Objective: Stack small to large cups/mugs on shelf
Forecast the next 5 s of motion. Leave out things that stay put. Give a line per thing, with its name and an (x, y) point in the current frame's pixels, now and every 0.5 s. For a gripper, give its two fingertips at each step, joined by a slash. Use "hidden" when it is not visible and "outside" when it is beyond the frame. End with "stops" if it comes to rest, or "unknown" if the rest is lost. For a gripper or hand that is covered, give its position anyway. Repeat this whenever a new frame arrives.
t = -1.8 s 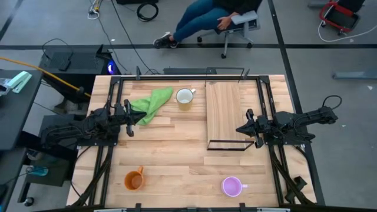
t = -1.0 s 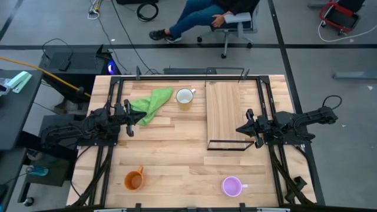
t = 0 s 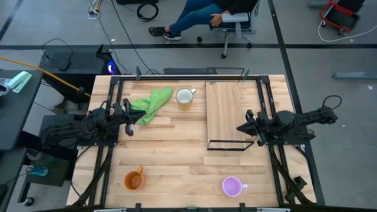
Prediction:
wooden shelf with black frame: (225, 113) (225, 113) (225, 113) (225, 113) (225, 113) (225, 113) (223, 113) (220, 114) stops
robot's right gripper: (237, 129)/(237, 128) (257, 110)/(257, 109) (262, 75)/(262, 75) (263, 74)/(263, 74) (257, 88)/(257, 88) (251, 101)/(251, 101) (244, 108)/(244, 108) (236, 108)/(236, 108) (234, 109)/(234, 109) (239, 113)/(239, 113) (241, 123)/(241, 123)

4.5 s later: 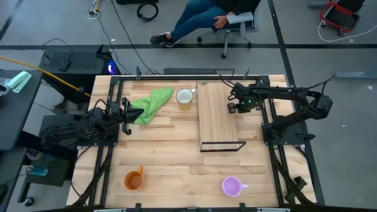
wooden shelf with black frame: (217, 114) (217, 114) (215, 113) (213, 113) (213, 113) (213, 113) (213, 113) (210, 112) stops
robot's right gripper: (239, 113)/(239, 113) (241, 123)/(241, 123) (234, 127)/(234, 127) (231, 126)/(231, 126) (233, 119)/(233, 119) (233, 101)/(233, 101) (231, 99)/(231, 99) (225, 96)/(225, 96) (236, 110)/(236, 110) (231, 119)/(231, 119) (228, 121)/(228, 121)

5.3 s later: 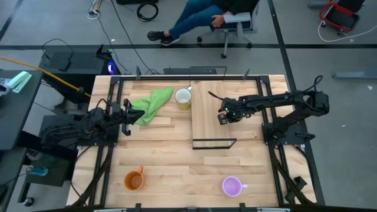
robot's left gripper: (145, 112)/(145, 113) (145, 112)/(145, 113) (140, 108)/(140, 108) (146, 93)/(146, 93) (160, 85)/(161, 86) (168, 84)/(169, 84) (174, 85)/(176, 87) (177, 87)/(179, 89) (176, 88)/(178, 90) stops
robot's right gripper: (228, 121)/(228, 121) (228, 121)/(228, 121) (229, 118)/(230, 118) (229, 117)/(230, 117) (229, 119)/(230, 119) (232, 119)/(233, 118) stops

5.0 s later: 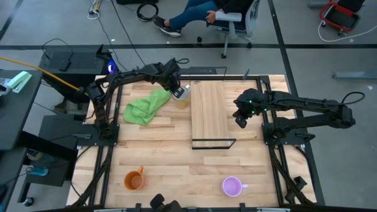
yellow and white mug: (181, 97) (180, 97) (184, 93) (188, 88) (192, 84) (194, 86) (195, 89) stops
robot's left gripper: (177, 90)/(177, 90) (176, 89)/(177, 90) (177, 77)/(178, 78) (183, 72)/(183, 73) (191, 74)/(191, 75) (193, 79)/(193, 79) (195, 80)/(195, 81) stops
robot's right gripper: (233, 116)/(233, 115) (233, 116)/(233, 115) (233, 116)/(233, 115) (233, 116)/(233, 115) (233, 115)/(233, 114) (235, 107)/(236, 107) stops

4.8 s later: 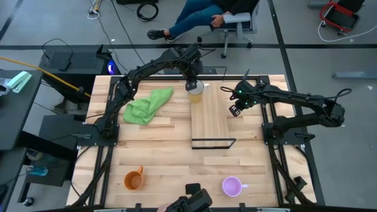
yellow and white mug: (196, 91) (196, 91) (196, 91) (196, 91) (196, 91) (197, 91) (199, 91) (203, 90) (206, 90) stops
robot's left gripper: (196, 81)/(196, 82) (196, 75)/(196, 78) (174, 71)/(175, 74) (173, 90)/(174, 91) (180, 92)/(181, 93) (185, 92)/(185, 92) (190, 91)/(190, 91) (194, 88)/(195, 88) (196, 87)/(196, 87) (193, 91)/(194, 91) (197, 89)/(198, 89)
robot's right gripper: (235, 106)/(235, 106) (235, 106)/(235, 106) (235, 106)/(235, 106) (236, 104)/(236, 104) (233, 109)/(233, 109) (227, 113)/(227, 113) stops

